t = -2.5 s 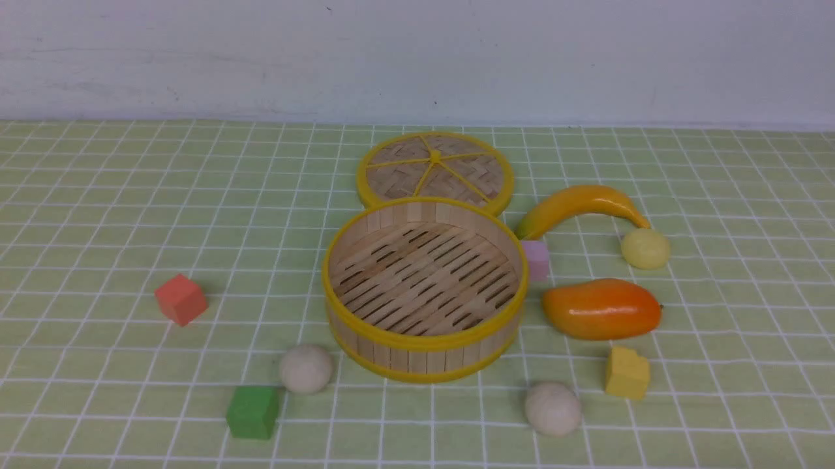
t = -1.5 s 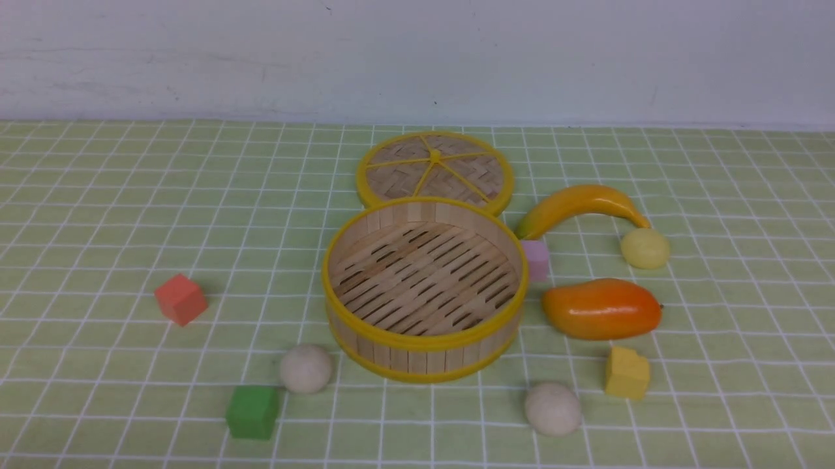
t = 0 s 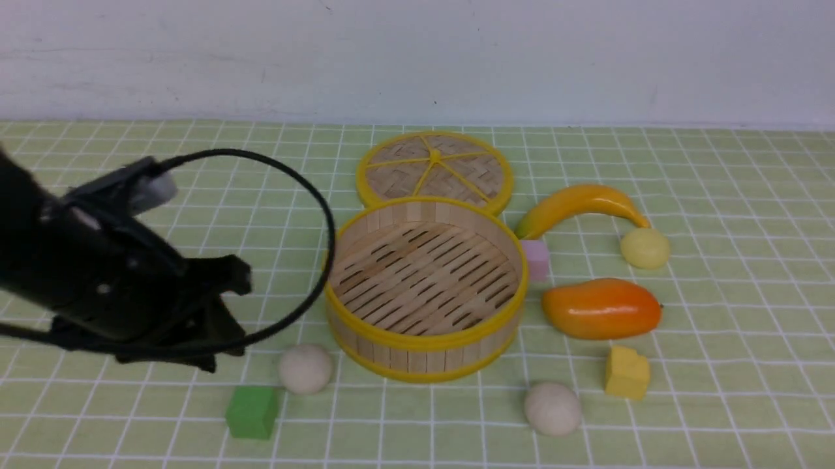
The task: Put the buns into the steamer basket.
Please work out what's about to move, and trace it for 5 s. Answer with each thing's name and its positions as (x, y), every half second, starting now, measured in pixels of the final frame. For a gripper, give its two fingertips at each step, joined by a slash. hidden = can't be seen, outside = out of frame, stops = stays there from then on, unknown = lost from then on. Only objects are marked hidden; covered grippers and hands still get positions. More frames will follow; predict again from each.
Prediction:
white bun: (305, 369) (304, 369) (303, 369) (295, 349) (364, 232) (369, 284) stops
robot's left gripper: (212, 334)/(240, 323) (302, 322)/(329, 322) (309, 352)/(334, 352) (317, 332)/(317, 332) (377, 208)/(377, 208) (373, 263)/(395, 262) (289, 104)/(313, 99) outside outside stops
robot's right gripper: outside outside outside outside outside outside outside outside outside outside (698, 316)/(726, 310)

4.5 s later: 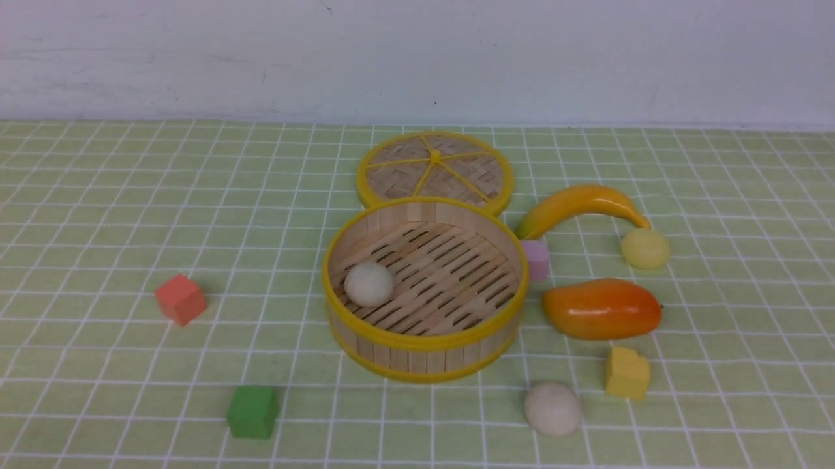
white bun: (553, 408) (553, 408) (553, 408) (538, 363) (523, 319) (479, 263) (472, 298) stops
yellow bun: (646, 248) (646, 248) hidden hidden (646, 248) (646, 248) (646, 248) (646, 248) (646, 248) (558, 244) (470, 240)
robot's right gripper: outside (698, 316)/(726, 310) (556, 365)/(580, 354) (535, 397)/(559, 387) (545, 371)/(548, 370) (480, 249)/(482, 249) (461, 282)/(491, 275) (610, 179)/(663, 177) (644, 225)/(674, 228) (652, 241)/(659, 241) (530, 171)/(531, 171)

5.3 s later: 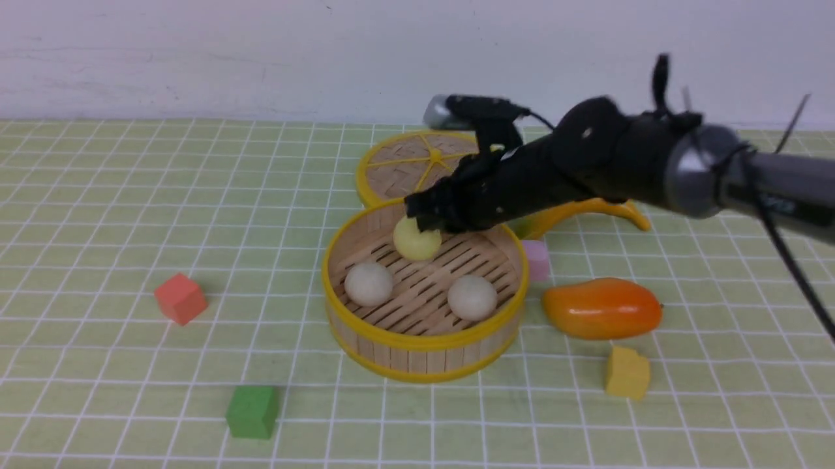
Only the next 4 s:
yellow bun: (417, 237) (422, 244) (427, 251) stops
robot's right gripper: (424, 217)/(426, 217) (412, 214)/(446, 205) (718, 121)/(727, 119) outside outside outside outside stops

